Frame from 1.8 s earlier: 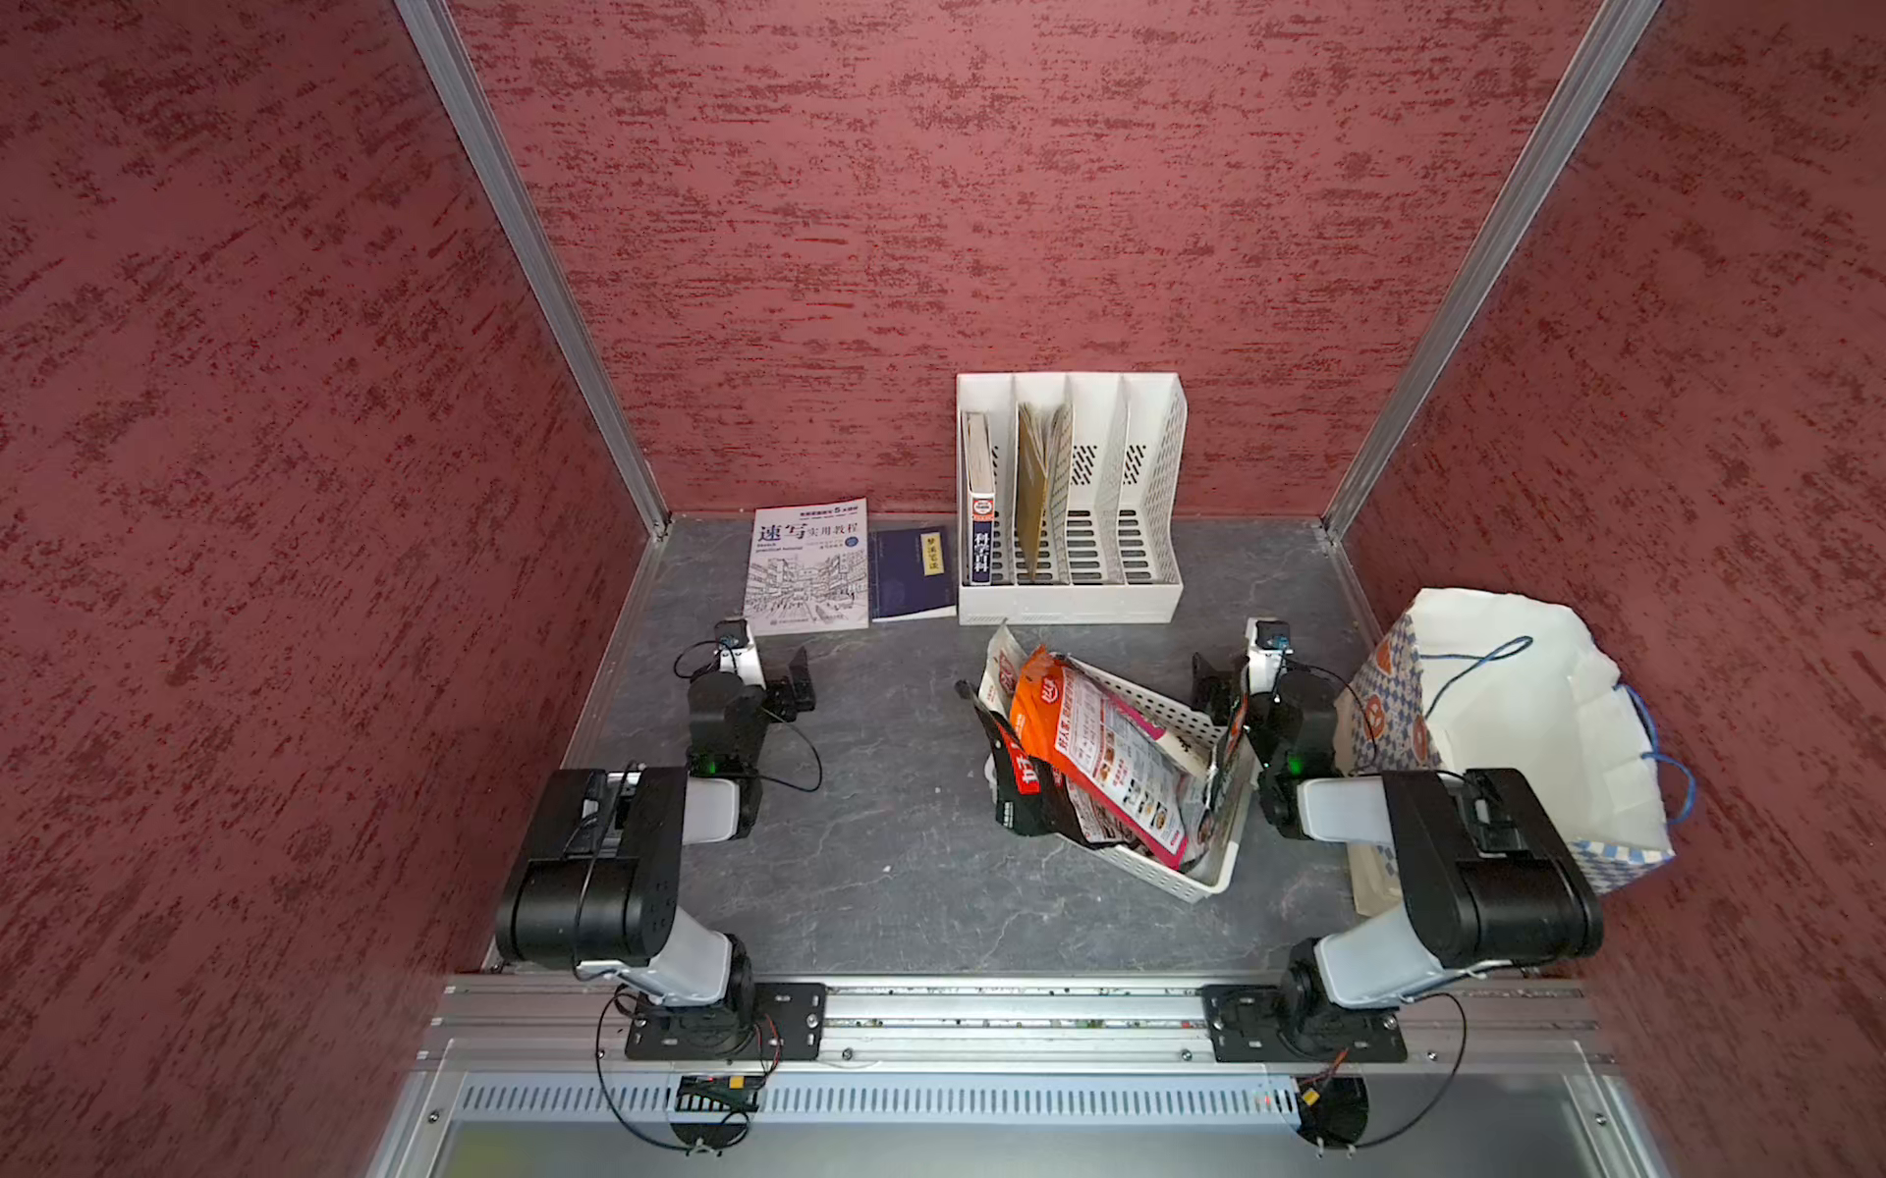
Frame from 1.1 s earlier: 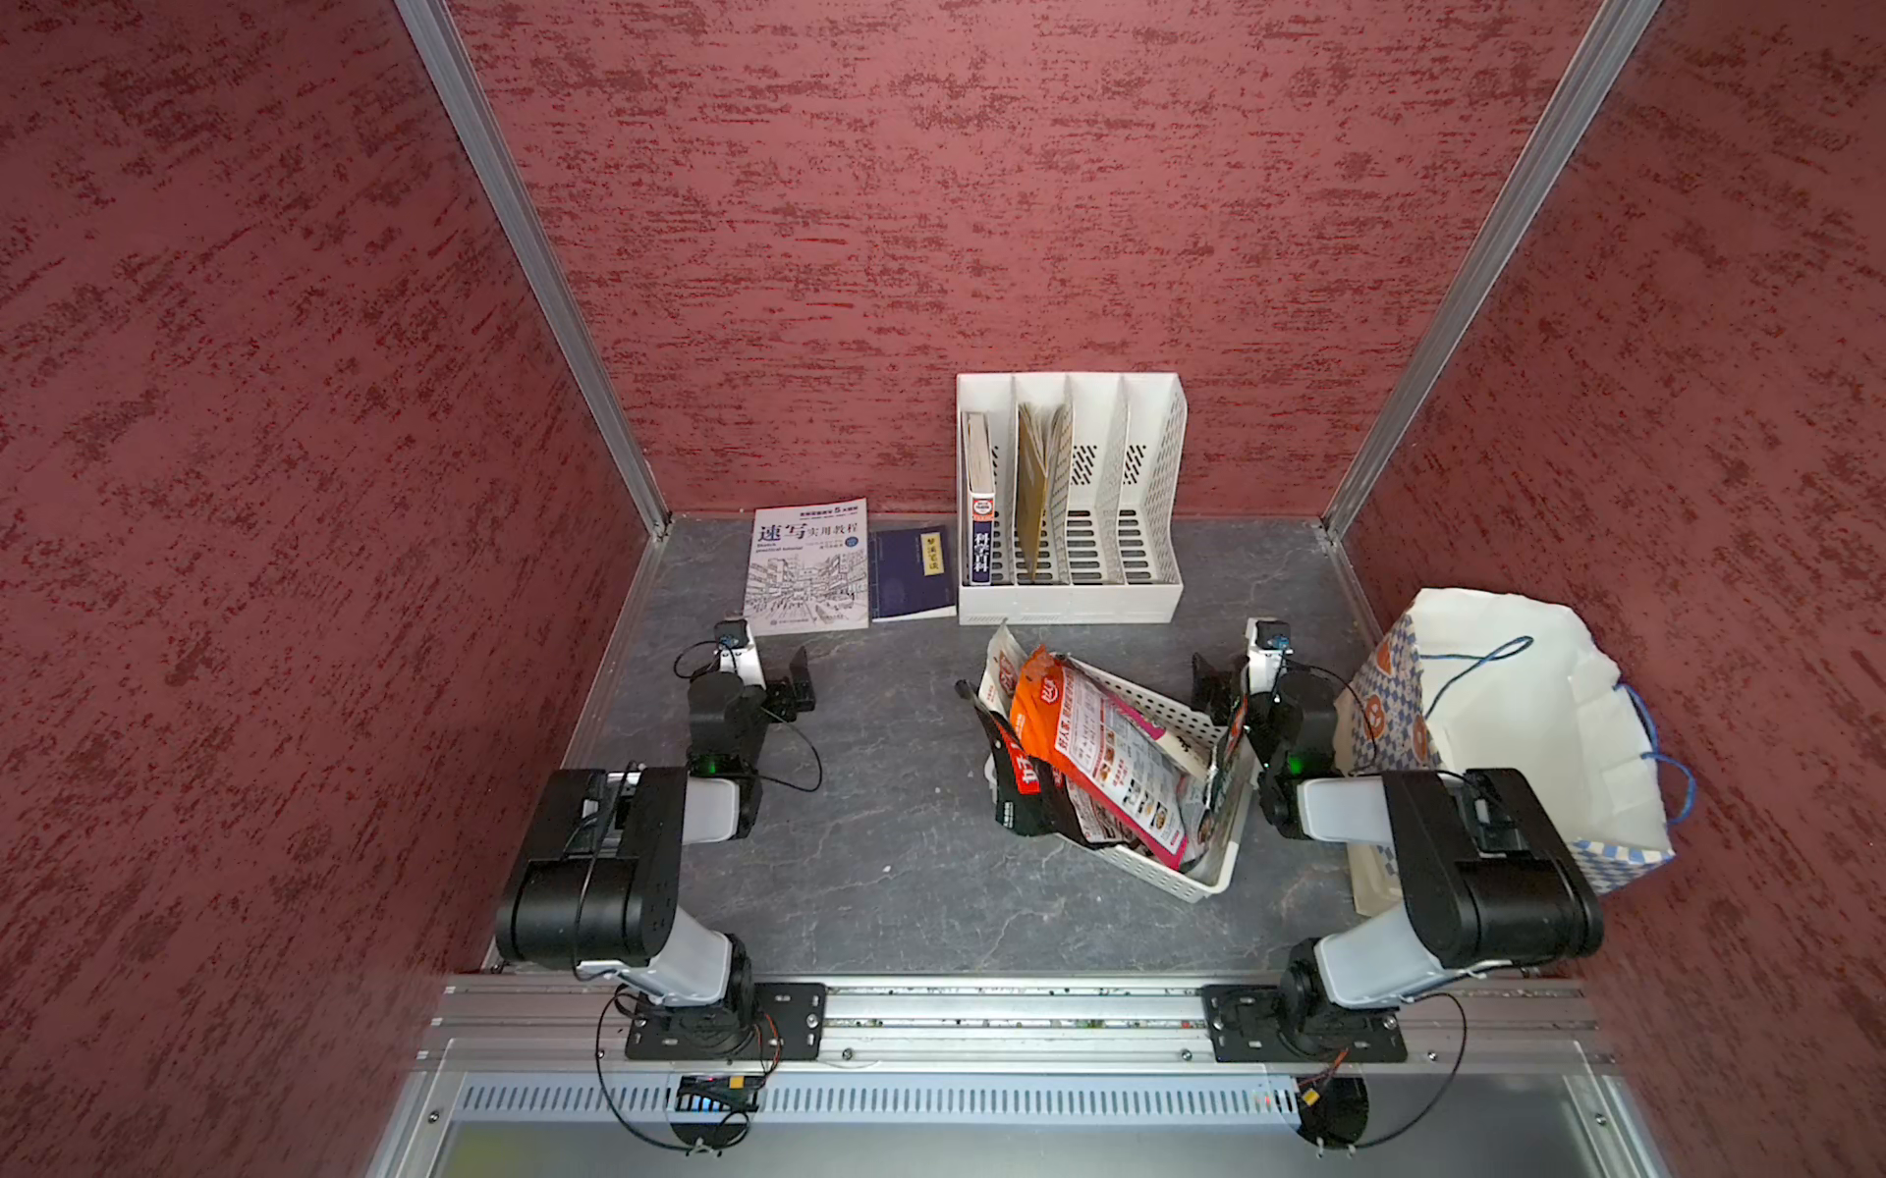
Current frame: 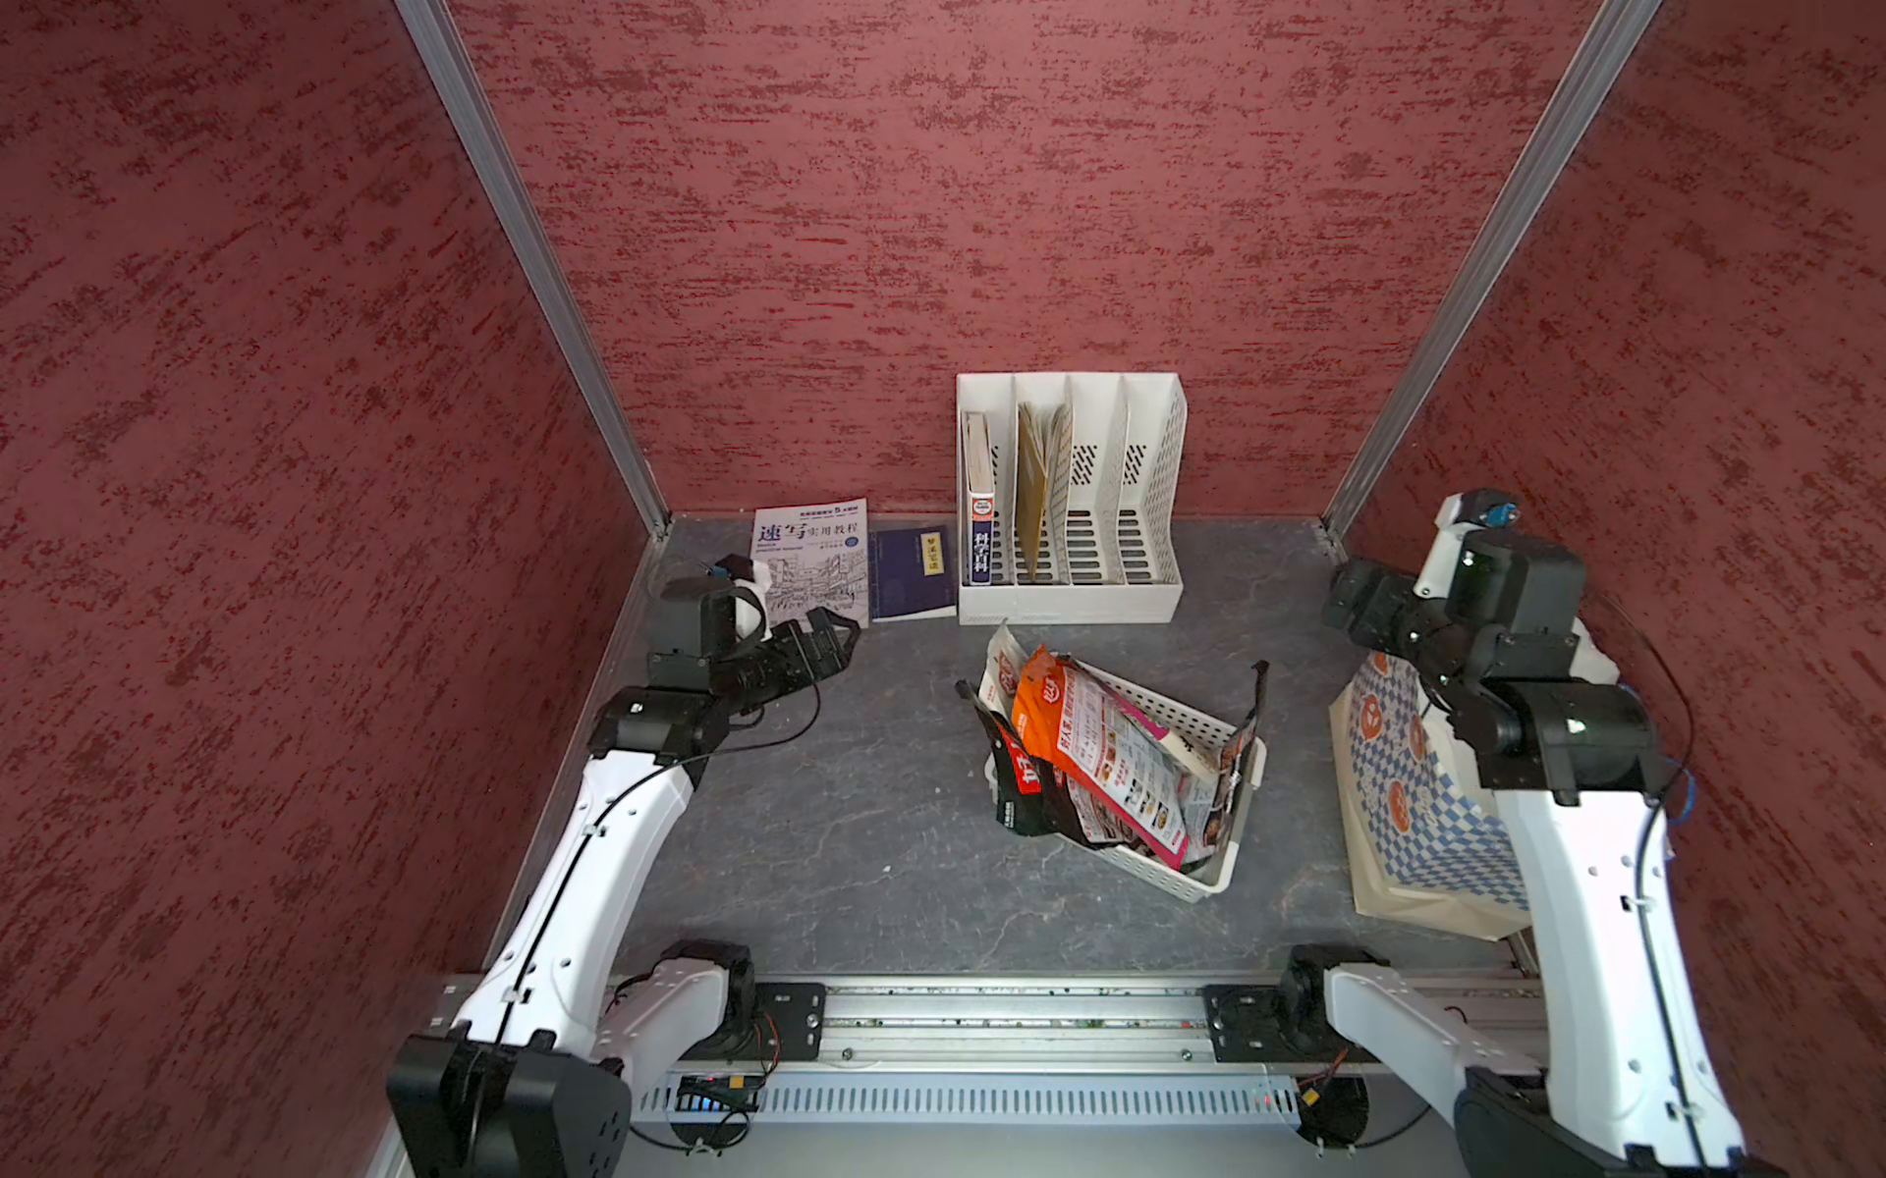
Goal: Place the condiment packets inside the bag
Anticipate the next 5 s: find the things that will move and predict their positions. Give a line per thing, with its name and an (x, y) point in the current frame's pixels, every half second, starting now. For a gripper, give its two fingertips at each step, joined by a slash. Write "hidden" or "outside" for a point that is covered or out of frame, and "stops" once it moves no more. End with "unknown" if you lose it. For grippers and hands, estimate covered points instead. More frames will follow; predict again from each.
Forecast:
blue checkered paper bag: (1491, 766) (1491, 766) (1485, 759) (1456, 699) (1267, 456) (991, 572) (820, 663) (811, 696) stops
robot's left gripper: (793, 655)/(854, 628) (794, 672)/(856, 650) (791, 680)/(854, 661) (781, 677)/(846, 658) (682, 663)/(759, 631) (410, 754)/(515, 675) (499, 709)/(616, 658) (678, 626)/(775, 629) (712, 606)/(787, 619) (775, 612)/(787, 614) (752, 632)/(755, 631)
robot's right gripper: (1340, 571)/(1433, 597) (1386, 648)/(1455, 678) (1386, 667)/(1413, 680) (1429, 617)/(1430, 617) (1137, 440)/(1138, 439) (867, 600)/(867, 599) (867, 752)/(867, 751) (866, 763)/(866, 762) (873, 762)/(873, 760) (887, 771)/(878, 744) (929, 729)/(951, 619)

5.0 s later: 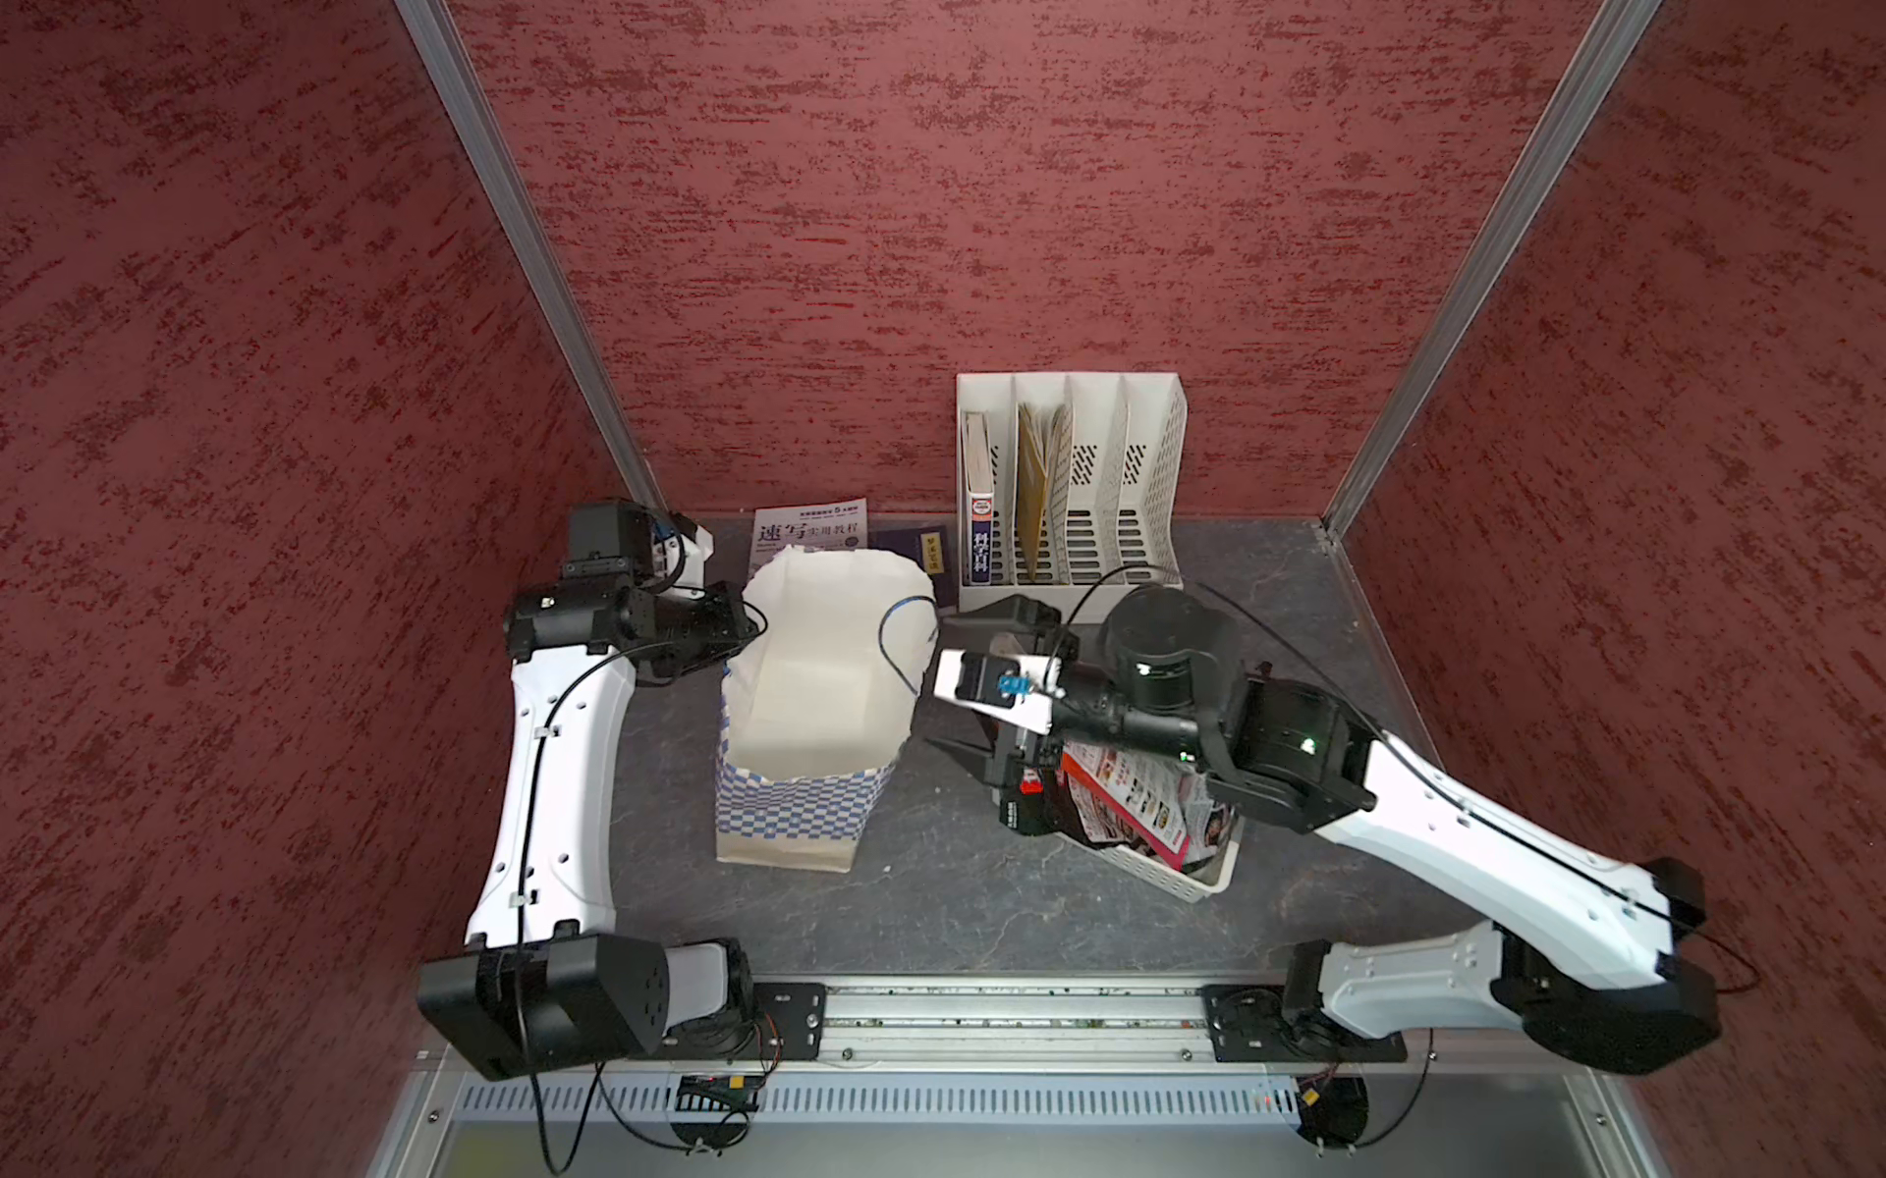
blue checkered paper bag: (822, 704) (837, 714) (845, 716) (848, 716) (849, 716) (853, 717) (860, 720) (868, 724) stops
white plastic basket: (1129, 769) (1129, 769) (1129, 769) (1129, 769) (1147, 722) (1160, 696) (1167, 683) stops
dark green condiment packet: (1238, 760) (1238, 760) (1238, 760) (1238, 760) (1224, 750) (1221, 739) (1223, 730) (1223, 730) (1218, 733) (1214, 736) (1220, 703)
white, pink and black condiment packet: (1164, 754) (1164, 754) (1164, 754) (1164, 754) (1173, 695) (1182, 669) stops
orange condiment packet: (1105, 754) (1105, 754) (1105, 754) (1105, 754) (1119, 697) (1130, 671) stops
black condiment packet with picture grid: (1079, 789) (1079, 789) (1079, 789) (1079, 789) (1090, 714) (1102, 685) (1111, 674) stops
black condiment packet with red logo: (1017, 766) (1017, 766) (1017, 766) (1017, 766) (1033, 662) (1049, 618) (1061, 601) stops
cream condiment packet: hidden (1014, 689) (1014, 689) (1014, 689) (1070, 618) (1104, 593) (1123, 586) stops
robot's left gripper: (752, 632)/(755, 631) (756, 655)/(757, 653) (762, 657)/(764, 656) (765, 658)/(766, 656) (766, 658)/(768, 656) (767, 658)/(769, 656) (776, 662)/(778, 661) (788, 664)/(790, 663) stops
robot's right gripper: (929, 729)/(951, 619) (1185, 585)/(1252, 572) (1156, 676)/(1194, 667) (1148, 705)/(1180, 690) (1197, 693)/(1208, 692) (1223, 658)/(1262, 664) (1285, 611)/(1356, 625) (1230, 765)/(1304, 786) (1155, 702)/(1229, 721) (1199, 705)/(1251, 720) (1248, 700)/(1250, 700)

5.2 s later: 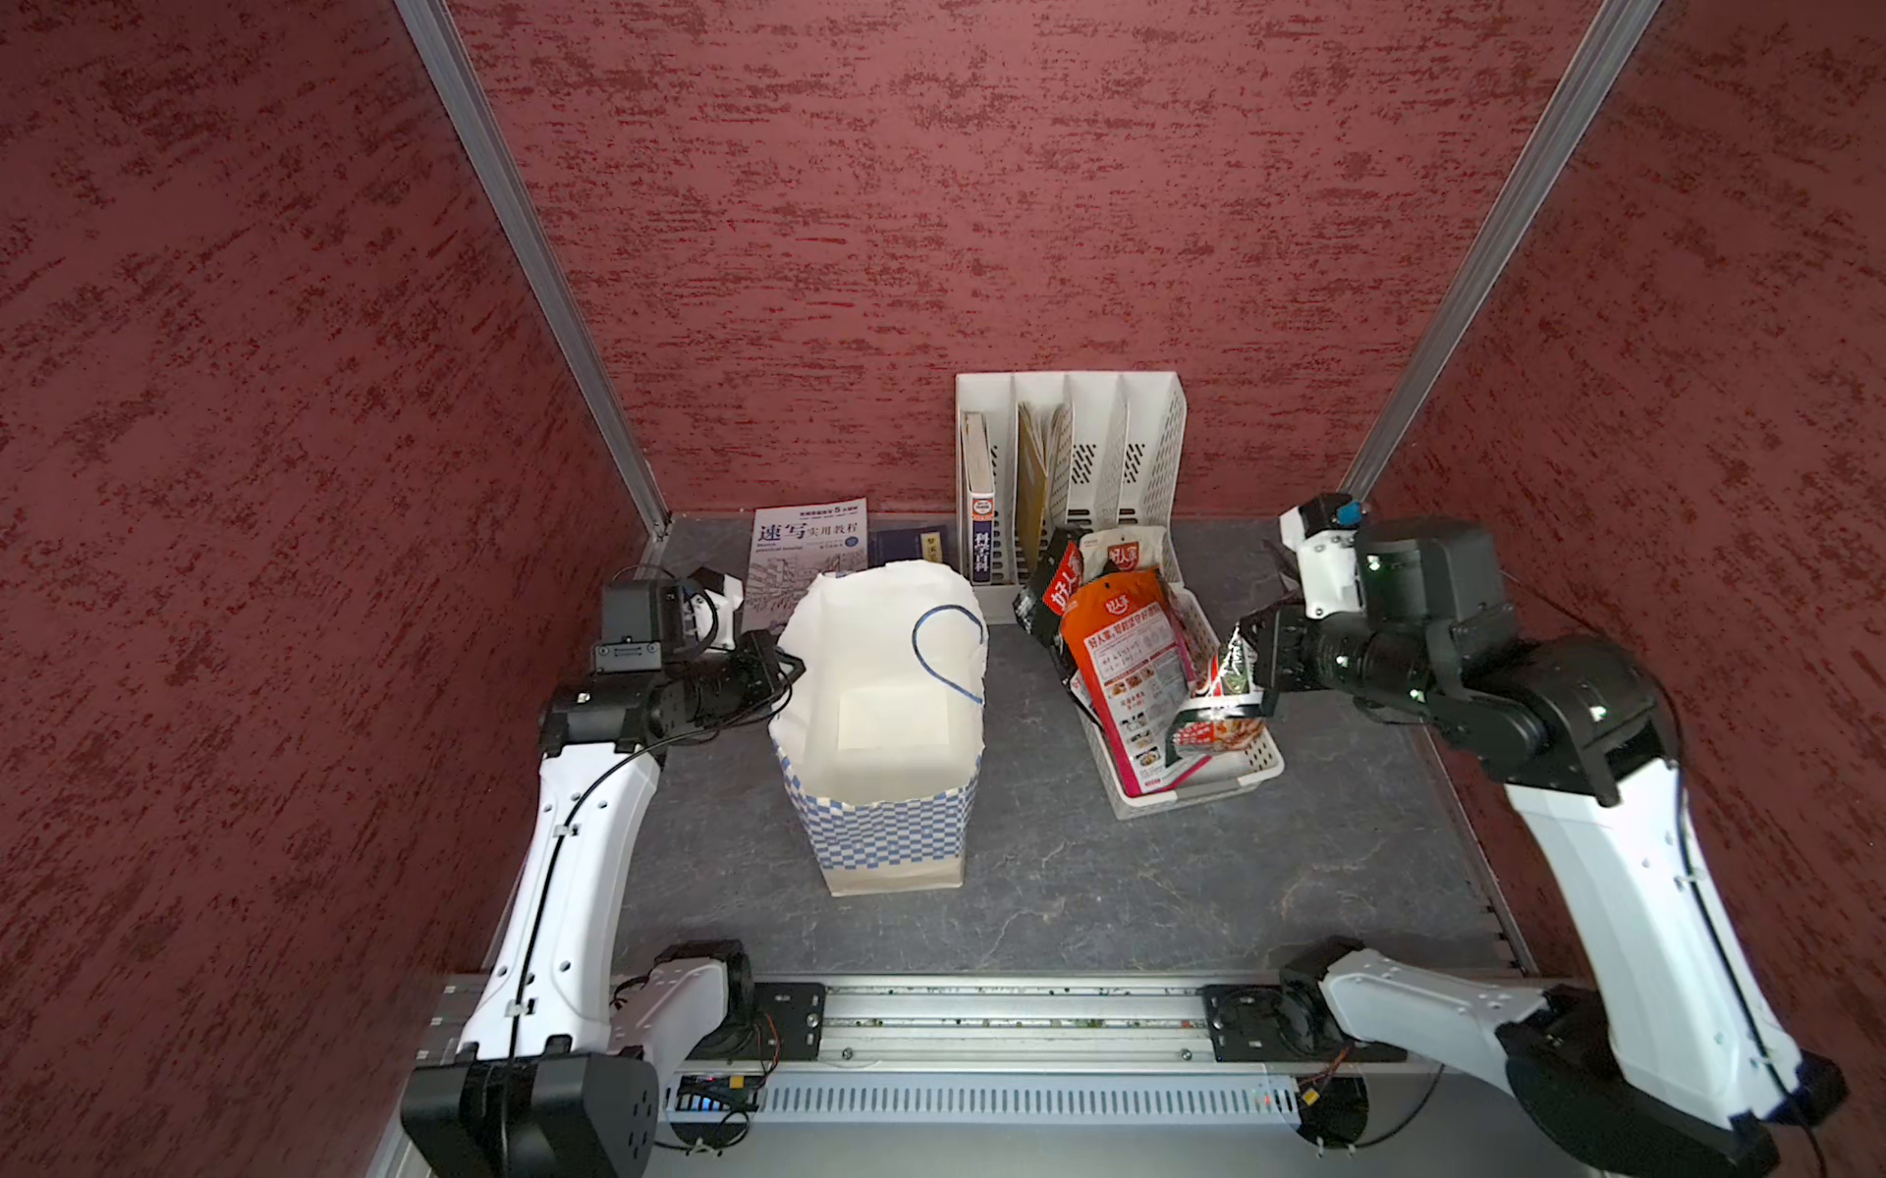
blue checkered paper bag: (881, 724) (884, 727) (887, 730) (887, 730) (891, 734) (910, 748) (924, 750) stops
dark green condiment packet: (1223, 689) (1046, 557) (937, 495) (876, 580) (894, 662) (901, 661) (911, 670) (920, 679) stops
robot's left gripper: (800, 668)/(802, 667) (804, 672)/(806, 671) (809, 673)/(811, 672) (809, 674)/(811, 673) (808, 675)/(810, 674) (824, 702)/(826, 701) (839, 718)/(840, 716) (854, 721)/(856, 720) (854, 720)/(856, 719) (812, 700)/(877, 676) (843, 621)/(917, 651)
robot's right gripper: (1242, 624)/(1243, 624) (1072, 504)/(1073, 503) (951, 411)/(951, 409) (888, 533)/(889, 533) (912, 592)/(913, 592) (914, 607)/(915, 607) (910, 622)/(912, 622) (899, 629)/(915, 635) (884, 596)/(942, 618) (885, 602)/(952, 592) (968, 630)/(1031, 615)

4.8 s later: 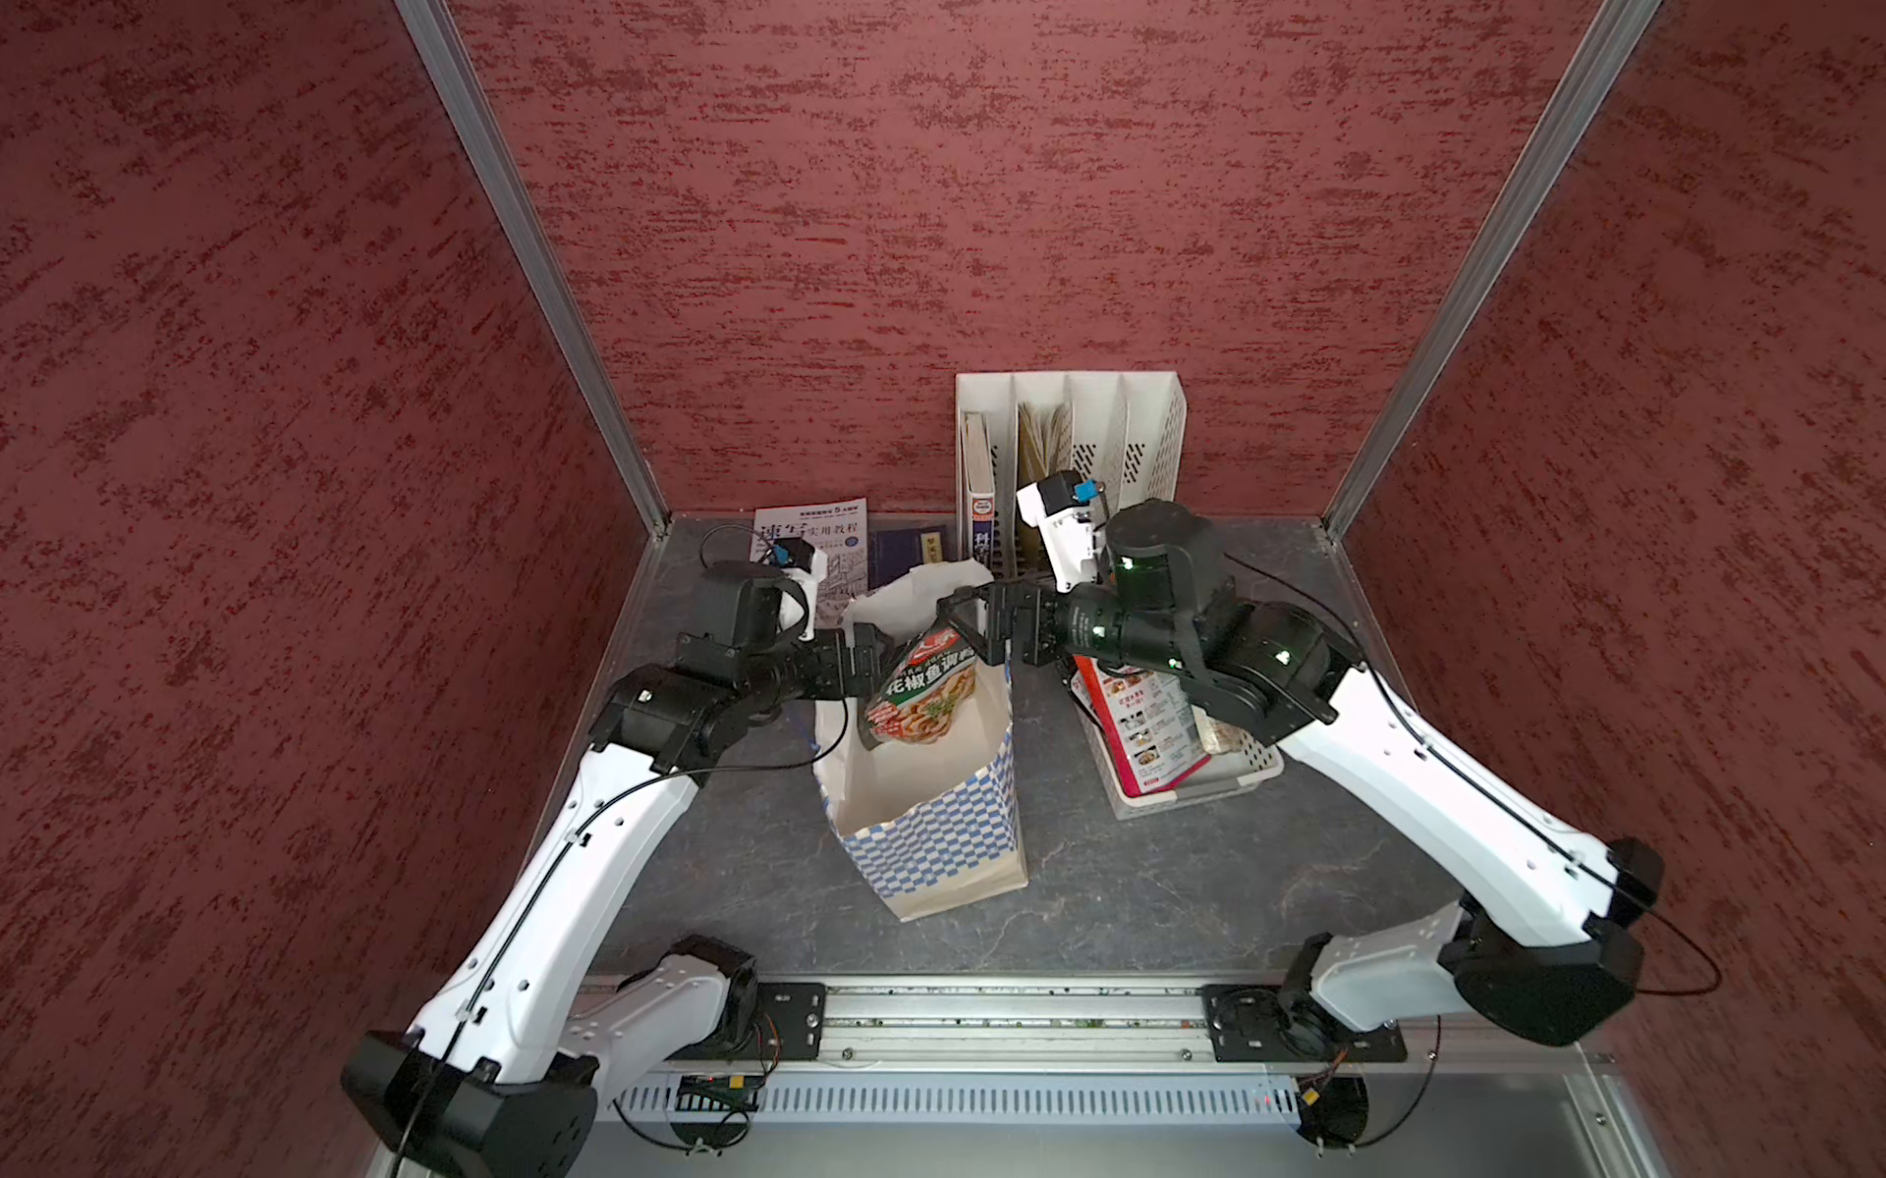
white, pink and black condiment packet: (1196, 683) (1196, 683) (1196, 683) (1196, 683) (1196, 683) (1196, 683) (1196, 683) (1196, 683) (1201, 679) (1231, 644) (1195, 641)
robot's left gripper: (815, 644)/(891, 646) (885, 603)/(934, 677) (844, 633)/(920, 676) (861, 710)/(925, 716) (849, 598)/(916, 645) (885, 592)/(926, 666) (872, 580)/(907, 652) (879, 587)/(906, 638) (870, 558)/(906, 630) (865, 554)/(906, 625) (877, 563)/(906, 609)
robot's right gripper: (942, 604)/(1005, 588) (968, 658)/(1026, 638) (1020, 665)/(1076, 637) (1063, 674)/(1121, 647) (1119, 679)/(1181, 655) (1174, 673)/(1250, 666) (1176, 644)/(1249, 658) (1156, 662)/(1201, 666) (1181, 661)/(1201, 662) (1239, 640)/(1241, 640) (1209, 655)/(1210, 654)

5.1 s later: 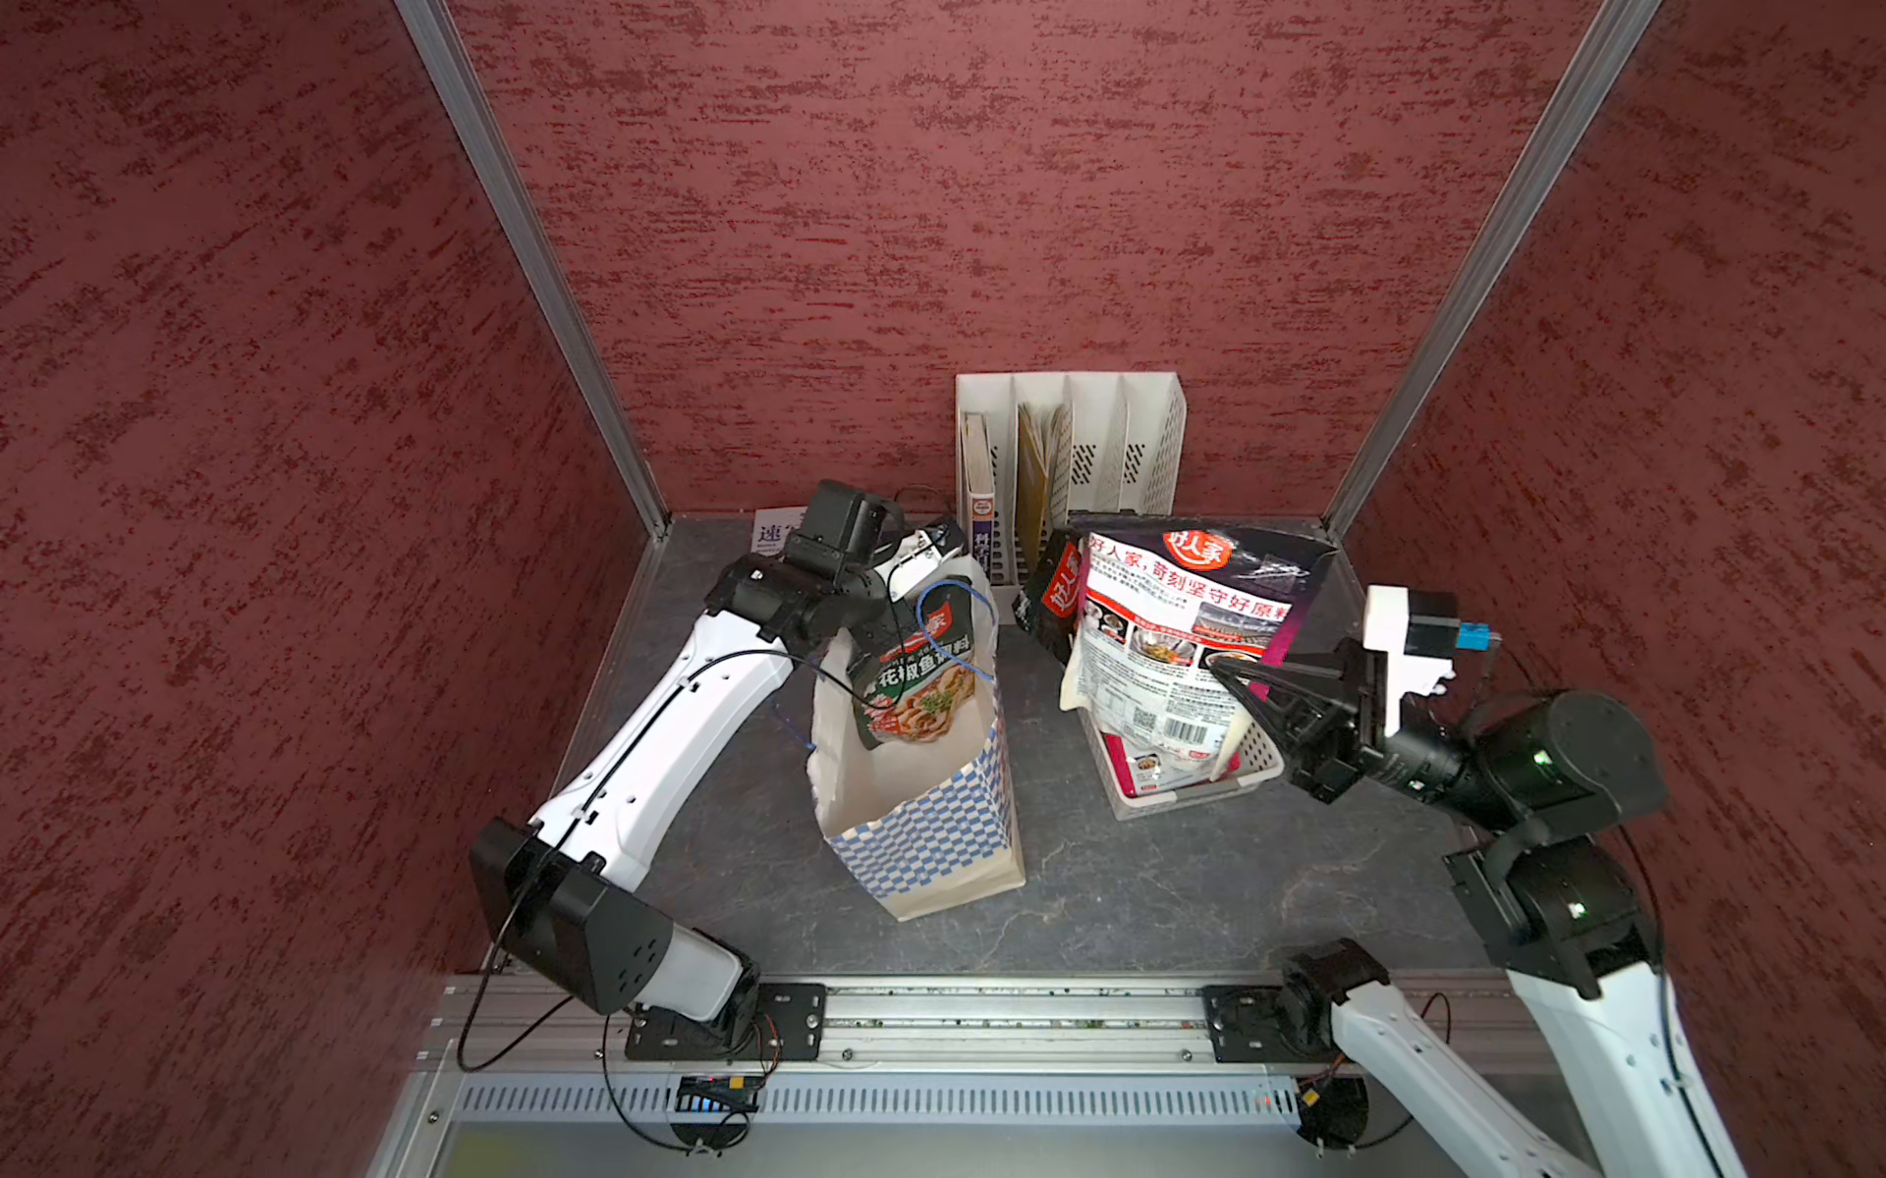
white, pink and black condiment packet: (1185, 642) (1067, 660) (919, 667) (916, 706) (920, 725) (931, 710) (935, 690) stops
robot's left gripper: (879, 563)/(912, 614) (757, 536)/(849, 588) (651, 615)/(767, 677) (828, 655)/(876, 734) (871, 686)/(872, 687) (880, 665)/(881, 667) (924, 646)/(925, 648) (929, 632)/(930, 633) (918, 602)/(947, 655) (901, 568)/(959, 634) (838, 587)/(914, 643)
robot's right gripper: (1211, 659)/(1211, 657) (1113, 681)/(1113, 679) (935, 675)/(935, 674) (947, 711)/(946, 710) (944, 716)/(944, 700) (989, 706)/(1028, 622) (1087, 628)/(1169, 590) (1151, 631)/(1235, 624) (1116, 661)/(1191, 655) (1081, 667)/(1152, 660) (1111, 659)/(1133, 657)

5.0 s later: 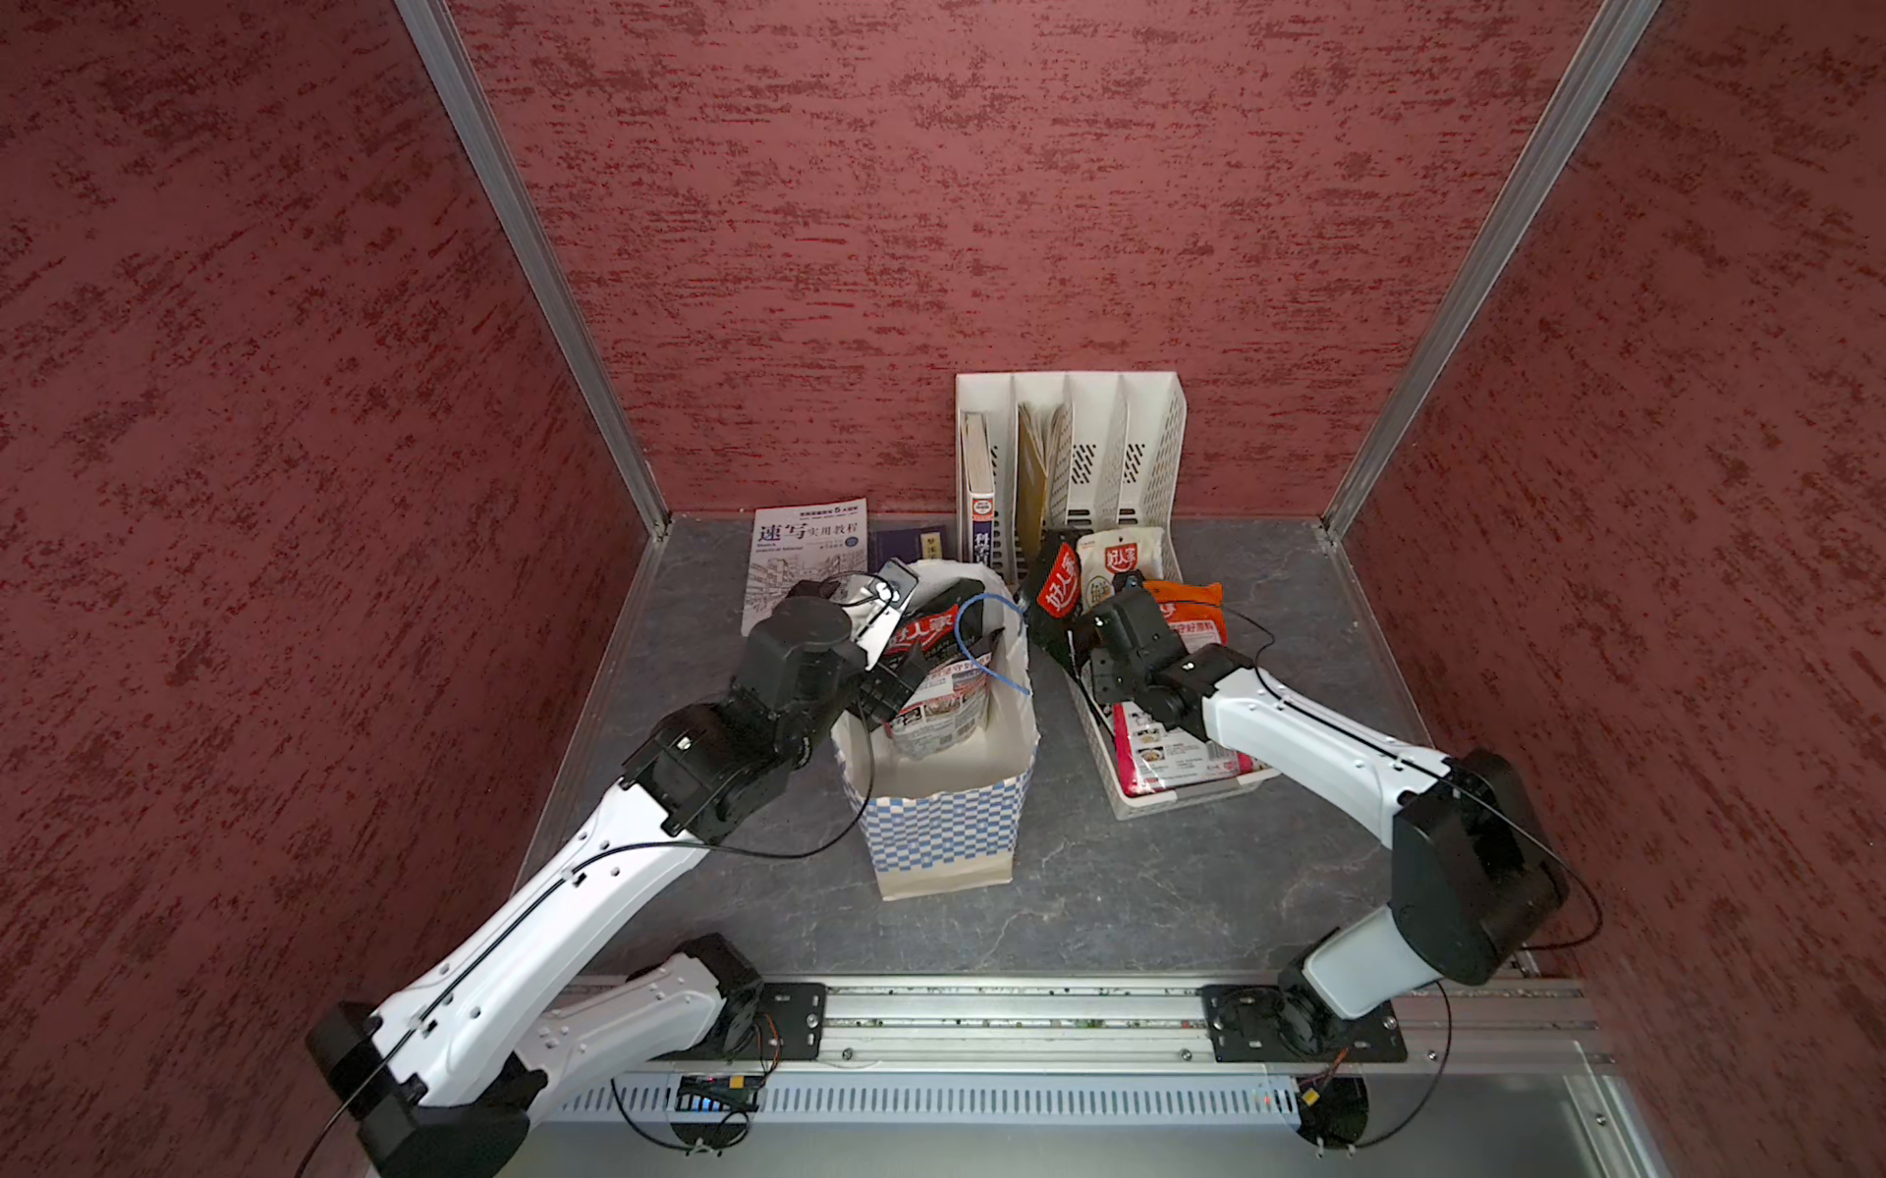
orange condiment packet: (1176, 686) (1196, 674) (1137, 708) (1125, 737) (1156, 753) (1097, 697) (1005, 648) (950, 667) (939, 706) stops
robot's left gripper: (838, 587)/(914, 643) (860, 568)/(943, 621) (969, 569)/(1021, 658) (1062, 593)/(1069, 698) (1109, 707)/(1108, 708) (1002, 607)/(1003, 609) (915, 598)/(916, 600) (846, 629)/(848, 631) (860, 669)/(862, 671) (896, 677)/(897, 679) (931, 664)/(931, 666)
robot's right gripper: (1111, 659)/(1133, 657) (1180, 646)/(1181, 645) (1196, 683)/(1196, 682) (1194, 729)/(1195, 728) (1231, 734)/(1232, 733) (1262, 761)/(1313, 684) (1246, 753)/(1291, 683) (1245, 760)/(1290, 692) (1239, 762)/(1283, 695) (1230, 763)/(1273, 698) (1218, 759)/(1260, 696)

